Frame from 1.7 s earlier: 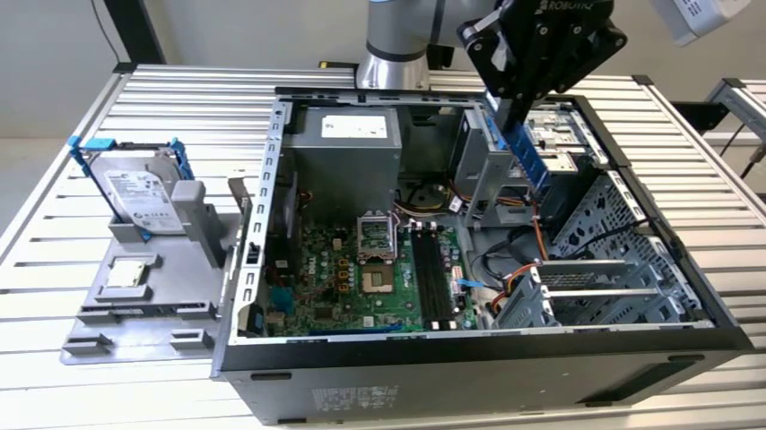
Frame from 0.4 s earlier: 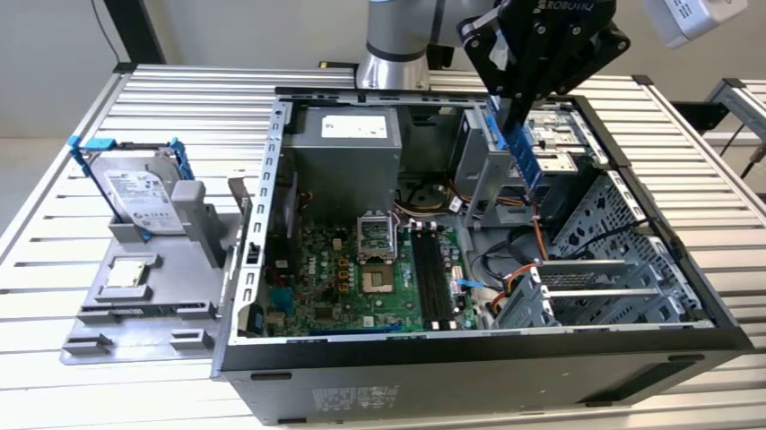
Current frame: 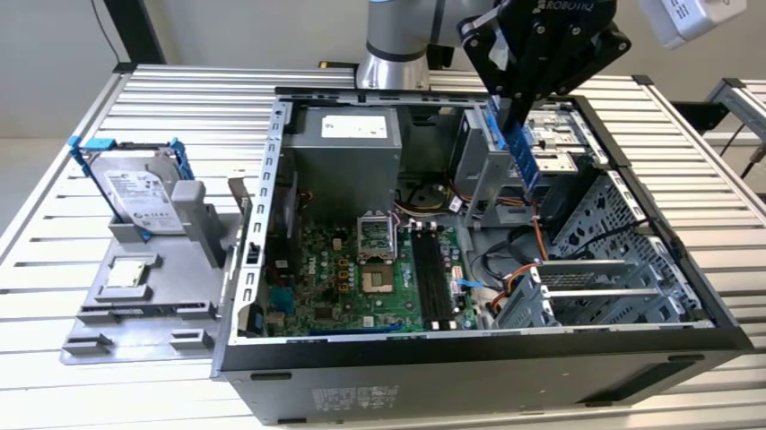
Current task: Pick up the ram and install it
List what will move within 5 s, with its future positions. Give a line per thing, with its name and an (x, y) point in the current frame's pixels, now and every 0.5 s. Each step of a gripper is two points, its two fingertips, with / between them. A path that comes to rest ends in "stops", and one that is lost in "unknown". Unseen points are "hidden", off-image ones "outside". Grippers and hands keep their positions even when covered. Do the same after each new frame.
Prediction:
blue RAM stick: (515, 140) (514, 140) (514, 140) (515, 143) (518, 146) (520, 151) (523, 158) (523, 158) (522, 159) (521, 163) (519, 168)
gripper: (505, 127)/(505, 127) (506, 127)/(506, 127) (506, 127)/(506, 127) (506, 128)/(506, 128) (511, 133)/(511, 133) (513, 142)/(513, 142) (515, 147)/(515, 147) (515, 147)/(515, 147) (515, 148)/(515, 148) (514, 152)/(514, 152) (512, 156)/(512, 156)

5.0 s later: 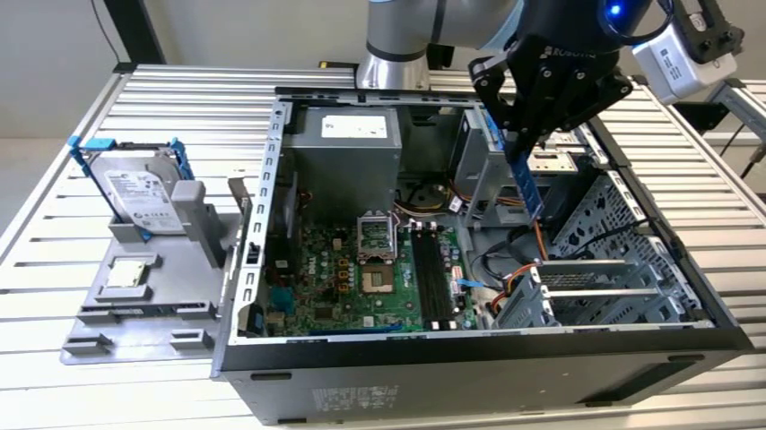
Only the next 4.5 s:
blue RAM stick: (519, 168) (518, 172) (516, 176) (515, 179) (513, 182) (512, 185) (511, 188) (509, 191) stops
gripper: (512, 156)/(512, 156) (510, 160)/(510, 160) (509, 164)/(509, 164) (508, 167)/(508, 167) (506, 170)/(506, 170) (505, 172)/(505, 172) (504, 175)/(504, 175) (503, 177)/(503, 177) stops

